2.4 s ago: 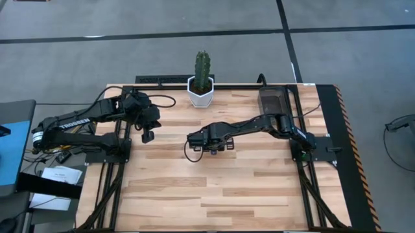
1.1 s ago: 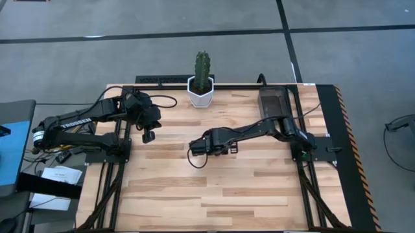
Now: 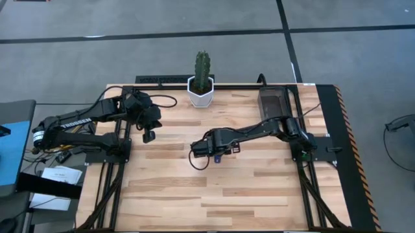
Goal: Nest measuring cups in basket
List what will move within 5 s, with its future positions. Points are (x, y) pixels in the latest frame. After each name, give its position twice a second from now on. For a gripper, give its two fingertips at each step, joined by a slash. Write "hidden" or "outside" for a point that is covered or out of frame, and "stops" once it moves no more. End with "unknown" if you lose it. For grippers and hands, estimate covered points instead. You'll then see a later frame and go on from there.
robot's left gripper: (162, 125)/(163, 126) (162, 126)/(162, 126) (164, 125)/(164, 126) (186, 139)/(186, 139) (200, 152)/(200, 152) (207, 152)/(207, 152) (208, 150)/(208, 150) stops
robot's right gripper: (214, 151)/(223, 150) (218, 154)/(228, 153) (220, 162)/(228, 163) (220, 161)/(226, 160) (217, 162)/(225, 159) (224, 155)/(229, 155) (217, 157)/(221, 156) (211, 160)/(214, 159) (211, 157)/(213, 157) (212, 157)/(213, 157) (211, 153)/(211, 153)

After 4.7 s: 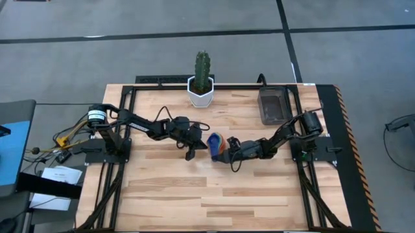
nested colorful measuring cups: (216, 144) (216, 135) (229, 112) (253, 97) (264, 95) (272, 96) (269, 98) (268, 97) (268, 98) (268, 99) (270, 102)
robot's left gripper: (208, 148)/(208, 148) (208, 142)/(208, 142) (204, 140)/(204, 140) (201, 144)/(201, 144) (202, 141)/(202, 142) (203, 135)/(203, 135) (203, 132)/(203, 132) (200, 121)/(200, 121) stops
robot's right gripper: (212, 157)/(212, 157) (210, 147)/(211, 147) (218, 124)/(219, 124) (241, 106)/(243, 106) (260, 99)/(262, 100) (264, 101)/(266, 103) (261, 105)/(262, 106) (260, 102)/(261, 103) (259, 102)/(260, 104) (259, 103)/(262, 108) (261, 105)/(264, 110)

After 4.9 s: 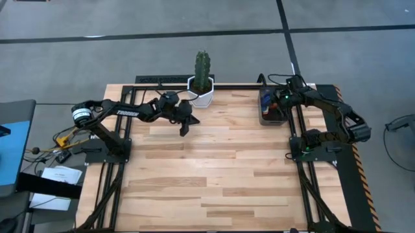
robot's left gripper: (200, 122)/(200, 122) (199, 118)/(199, 118) (197, 114)/(197, 114) (195, 115)/(195, 115) (193, 106)/(193, 106) (181, 111)/(181, 111) (169, 128)/(169, 128) (161, 131)/(161, 131) (159, 133)/(159, 133) (162, 136)/(162, 136) (163, 136)/(163, 136)
robot's right gripper: (261, 104)/(263, 109) (263, 103)/(266, 108) (262, 108)/(266, 114) (260, 109)/(263, 115) (257, 93)/(259, 95) (245, 102)/(245, 102) (257, 114)/(257, 114) (267, 118)/(267, 118) (270, 124)/(270, 124) (264, 130)/(264, 130) (259, 135)/(259, 133)

